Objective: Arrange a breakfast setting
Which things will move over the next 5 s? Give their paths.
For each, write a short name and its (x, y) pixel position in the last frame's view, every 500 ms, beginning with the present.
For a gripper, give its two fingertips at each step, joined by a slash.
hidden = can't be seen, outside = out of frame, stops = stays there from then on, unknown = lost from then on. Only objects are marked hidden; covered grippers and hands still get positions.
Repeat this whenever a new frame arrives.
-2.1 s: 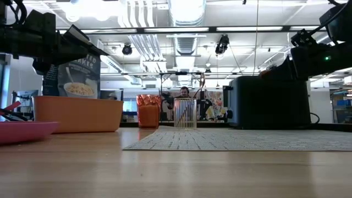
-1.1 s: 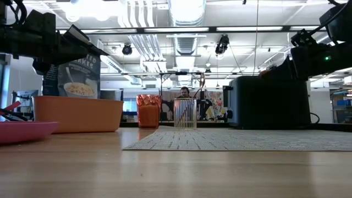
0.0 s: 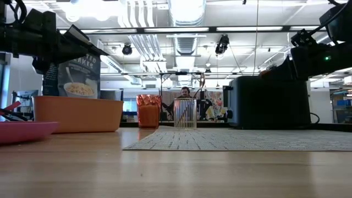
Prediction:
orange plastic bin: (78, 114) (78, 114) (78, 114) (78, 114) (78, 114) (78, 114) (78, 114) (78, 114) (90, 107) (101, 100) (149, 87)
robot's left gripper: (85, 53)/(86, 51) (85, 53)/(86, 51) (86, 51)/(87, 50) (88, 38)/(88, 36) (89, 53)/(90, 52) (81, 76)/(82, 75) (82, 100)/(86, 99) (88, 106)/(90, 108) (80, 115)/(80, 115) (98, 95)/(98, 95) (147, 71)/(147, 71)

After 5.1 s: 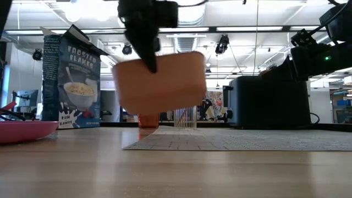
orange plastic bin: (160, 84) (195, 104) (201, 113) (204, 109) (203, 113) (201, 111) (198, 113) (198, 114) (200, 113) (230, 114) (278, 92)
robot's left gripper: (156, 73)/(156, 73) (190, 98)/(190, 98) (199, 108)/(199, 108) (200, 103)/(200, 103) (202, 98)/(200, 99) (187, 78)/(186, 81) (149, 47)/(149, 49) (141, 31)/(142, 32) (127, 32)/(128, 33) (130, 31)/(131, 33) (136, 27)/(137, 30)
robot's right gripper: (263, 86)/(265, 86) (263, 85)/(265, 86) (263, 84)/(265, 86) (262, 81)/(265, 86) (263, 66)/(264, 72) (269, 62)/(268, 64) (282, 81)/(270, 83) (253, 88)/(241, 85) (255, 110)/(245, 108) (258, 105)/(258, 105) (313, 67)/(312, 67)

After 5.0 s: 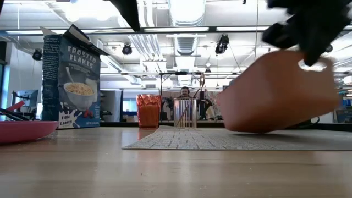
orange plastic bin: (278, 92) (344, 100) hidden hidden hidden hidden hidden hidden hidden hidden hidden
robot's left gripper: (136, 27)/(137, 30) (140, 24)/(140, 28) (140, 23)/(140, 28) (143, 21)/(143, 25) (143, 21)/(143, 26) (143, 21)/(143, 26) (127, 19)/(125, 20) (113, 37)/(106, 35) (134, 54)/(124, 55) (181, 74)/(181, 74) (205, 89)/(208, 89)
robot's right gripper: (313, 67)/(312, 67) outside outside outside outside outside outside outside (337, 41)/(333, 42) outside outside

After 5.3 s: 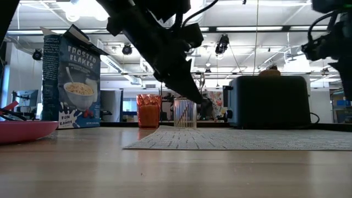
gray woven placemat: (257, 139) (257, 139) (257, 139) (256, 139) (224, 139) (191, 140) (184, 140) stops
robot's left gripper: (200, 101)/(202, 101) (193, 111)/(194, 111) (187, 121)/(187, 122) (180, 144)/(181, 146) (141, 144)/(138, 147) (98, 139)/(92, 142) (98, 130)/(91, 132) (108, 90)/(103, 88) (51, 71)/(44, 61) (14, 90)/(14, 85) outside
robot's right gripper: outside (337, 120)/(339, 119) (330, 130)/(332, 129) (326, 136)/(328, 135) (297, 137)/(299, 137) (282, 134)/(284, 135) (283, 134)/(285, 135) (283, 121)/(285, 123) (264, 98)/(265, 103) (261, 97)/(261, 103) (262, 101)/(262, 106)

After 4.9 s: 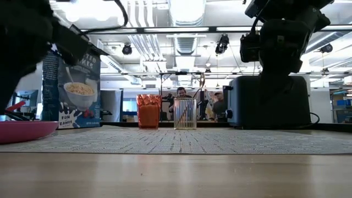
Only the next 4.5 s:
pink plate: (8, 132) (8, 132) (10, 132) (30, 122) (98, 93) (203, 93) (248, 109) (256, 119) (255, 130) (255, 131)
robot's left gripper: outside outside outside (6, 117)/(6, 117) (128, 58)/(128, 58) (217, 65)/(217, 65) (257, 103)/(257, 103) (256, 107)/(257, 108) (213, 113)/(213, 115) (134, 76)/(133, 76)
robot's right gripper: (262, 101)/(262, 106) (262, 101)/(263, 106) (263, 101)/(262, 106) (264, 102)/(263, 107) (288, 108)/(287, 111) (302, 91)/(303, 95) (302, 88)/(303, 93) stops

